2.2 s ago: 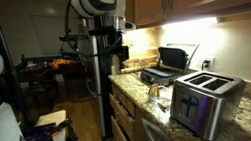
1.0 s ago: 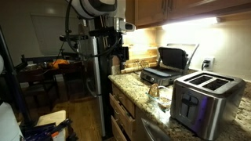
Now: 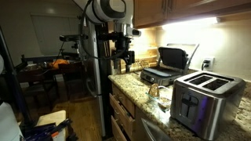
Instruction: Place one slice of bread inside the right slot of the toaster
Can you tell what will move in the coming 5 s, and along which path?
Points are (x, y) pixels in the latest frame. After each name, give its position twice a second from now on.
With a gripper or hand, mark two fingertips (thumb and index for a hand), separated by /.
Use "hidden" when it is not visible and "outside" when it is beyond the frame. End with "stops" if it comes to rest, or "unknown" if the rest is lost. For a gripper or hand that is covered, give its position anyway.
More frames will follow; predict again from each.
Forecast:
human hand: outside outside outside outside outside outside outside outside (6, 83)/(2, 86) (9, 84)/(6, 88) (10, 86)/(7, 90)
gripper: (127, 72)/(116, 69) (133, 72)/(121, 69) (137, 73)/(125, 71) (141, 75)/(130, 73) (146, 78)/(135, 75) (149, 81)/(138, 78) (151, 84)/(140, 80) (154, 85)/(142, 81) (156, 86)/(145, 82) (158, 86)/(147, 83) (159, 88)/(148, 84)

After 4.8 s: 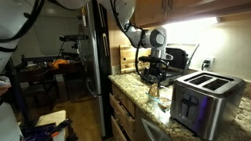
slice of bread: (154, 92) (154, 92) (154, 92) (155, 92) (155, 91) (155, 86) (152, 80) (153, 75) (156, 71) (161, 67) (167, 64)
gripper: (158, 87)/(147, 83) (160, 88)/(149, 85) (158, 88)/(151, 86) (156, 88)/(155, 87) (157, 87)/(155, 87) (156, 82)/(155, 82) (154, 75)/(152, 75) (153, 71)/(152, 71) (156, 65)/(154, 65) (161, 61)/(159, 61) (167, 59)/(165, 59)

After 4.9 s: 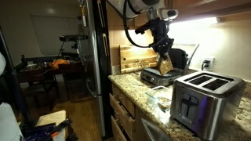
slice of bread: (165, 65) (172, 63) (178, 61) (186, 59) (194, 59) (196, 60) (197, 58) (198, 56) (200, 58) (204, 64) (207, 68)
gripper: (166, 60)/(164, 60) (172, 57)/(170, 57) (178, 55)/(176, 55) (186, 53)/(184, 53) (195, 52)/(192, 52) (197, 53)/(194, 53) (199, 52)/(196, 52) (200, 48)/(196, 49) (202, 51)/(198, 51) (206, 57)/(202, 57) (211, 61)/(207, 61)

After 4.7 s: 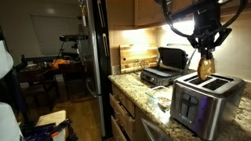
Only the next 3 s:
slice of bread: (206, 67) (208, 68) (208, 69) (207, 70) (208, 72) (211, 84) (213, 95)
gripper: (209, 60)/(205, 60) (211, 62)/(207, 62) (210, 62)/(206, 62) (209, 62)/(206, 62) (210, 65)/(207, 65) (214, 66)/(206, 66) (221, 65)/(201, 64)

